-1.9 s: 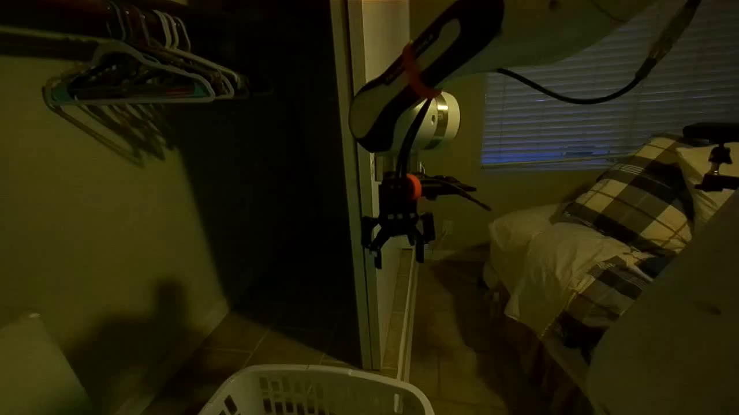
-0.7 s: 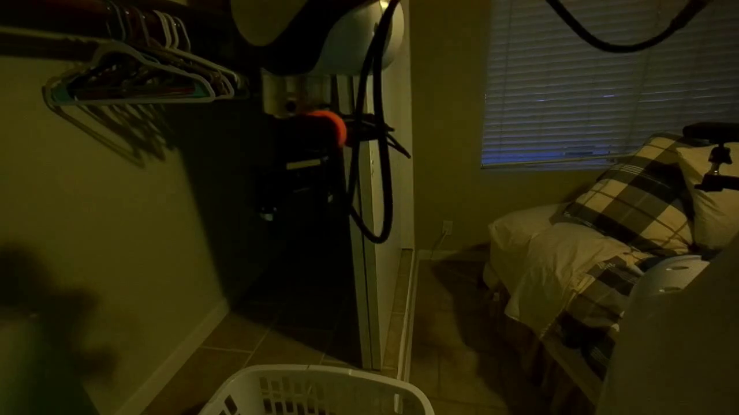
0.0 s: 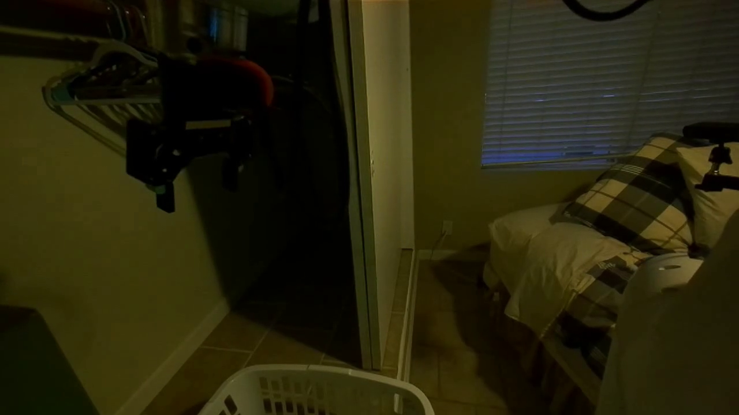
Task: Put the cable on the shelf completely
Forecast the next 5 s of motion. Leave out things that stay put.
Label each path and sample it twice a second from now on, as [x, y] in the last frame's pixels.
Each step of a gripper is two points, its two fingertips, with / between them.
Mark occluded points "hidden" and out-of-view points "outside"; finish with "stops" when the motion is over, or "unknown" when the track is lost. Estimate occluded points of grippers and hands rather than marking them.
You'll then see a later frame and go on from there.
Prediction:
gripper: [228, 189]/[170, 208] [219, 183]/[160, 201] [120, 115]/[35, 116] outside outside outside outside outside outside outside outside

